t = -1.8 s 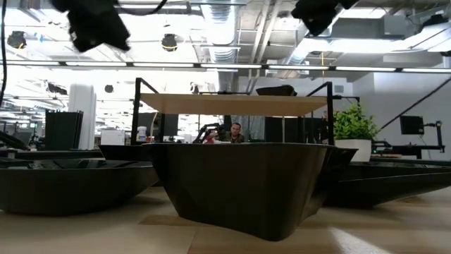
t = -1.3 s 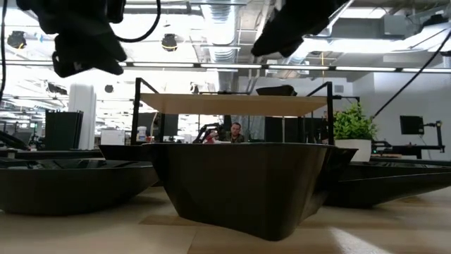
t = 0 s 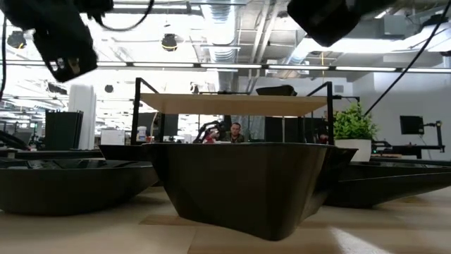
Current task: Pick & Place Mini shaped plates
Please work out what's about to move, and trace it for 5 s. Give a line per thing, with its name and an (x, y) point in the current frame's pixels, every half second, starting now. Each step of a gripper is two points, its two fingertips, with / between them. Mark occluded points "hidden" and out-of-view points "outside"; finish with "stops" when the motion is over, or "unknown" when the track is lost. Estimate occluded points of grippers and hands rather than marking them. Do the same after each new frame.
robot's left gripper: (93, 55)/(85, 36) (87, 13)/outside outside outside outside outside outside outside outside outside outside
robot's right gripper: outside/(363, 12) (433, 37)/(400, 46) (328, 23)/(305, 33) outside/(320, 19) (371, 33)/(333, 46) (370, 75)/(336, 77) (408, 16)/(357, 26) (354, 36)/(320, 41) (372, 83)/(339, 83) (358, 85)/(328, 84) (350, 142)/(321, 136)

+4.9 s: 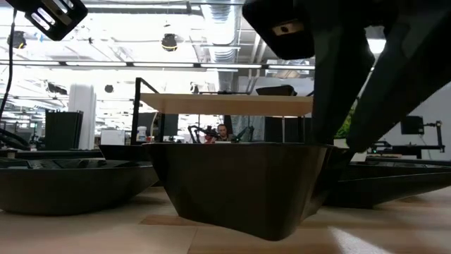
black hexagonal mini bowl: (248, 186) (248, 186) (249, 184) (250, 182) (245, 163) (232, 117) (212, 61) (218, 19) (226, 5) (235, 3) (245, 1)
robot's right gripper: (353, 147)/(325, 140) (359, 161)/(331, 153) (343, 160)/(319, 152) (336, 157)/(326, 154) (333, 155)/(332, 155) (320, 90)/(319, 90) (298, 0)/(298, 0) outside outside outside outside

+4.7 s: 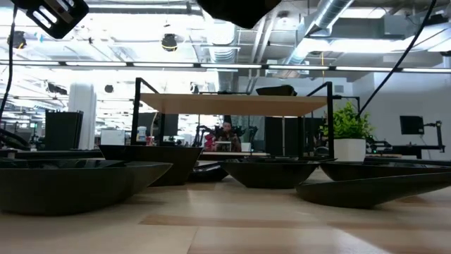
black hexagonal mini bowl: (238, 2) hidden (272, 16) (274, 38) (278, 74) (278, 76) (277, 81) (276, 87) (276, 90) stops
robot's right gripper: outside outside outside (289, 37)/(289, 37) (292, 66)/(292, 66) (293, 70)/(293, 70) (291, 83)/(290, 83) (290, 81)/(290, 81) (291, 81)/(289, 80) (285, 62)/(282, 60) (284, 24)/(282, 26)

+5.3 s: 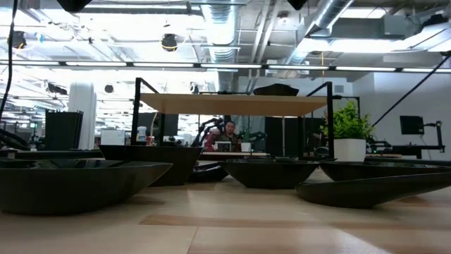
robot's right gripper: outside outside (169, 33)/(169, 38) (169, 27)/(168, 32) (171, 9)/(172, 18) (170, 4)/(170, 13) (163, 66)/(163, 69) (146, 62)/(147, 65) (153, 75)/(153, 78) stops

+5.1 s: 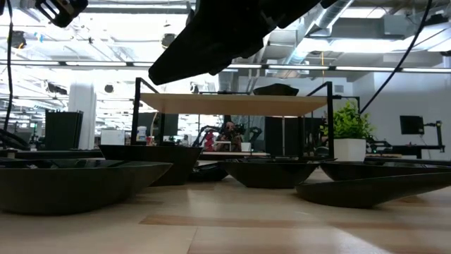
robot's right gripper: (152, 75)/(151, 78) (157, 106)/(157, 107) (163, 112)/(162, 113) (164, 112)/(162, 113) (173, 122)/(171, 122) (171, 121)/(169, 121) (162, 113)/(161, 114) (162, 112)/(161, 114) (155, 105)/(155, 107) (158, 109)/(157, 111) (144, 121)/(145, 122)

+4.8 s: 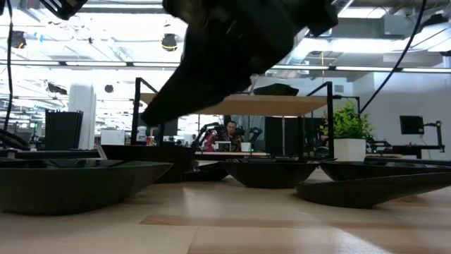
black angular mini bowl: (146, 163) (146, 163) (146, 163) (146, 163) (146, 163) (147, 163) (146, 159) (137, 141) (130, 113) (127, 62) (158, 36)
robot's right gripper: (143, 122)/(145, 123) (148, 125)/(149, 126) (150, 128)/(150, 128) (168, 146)/(167, 144) (173, 155)/(172, 153) (173, 155)/(172, 152) (173, 153)/(173, 153) (154, 123)/(155, 123) (148, 90)/(148, 90) (142, 34)/(142, 34) (183, 11)/(183, 12)

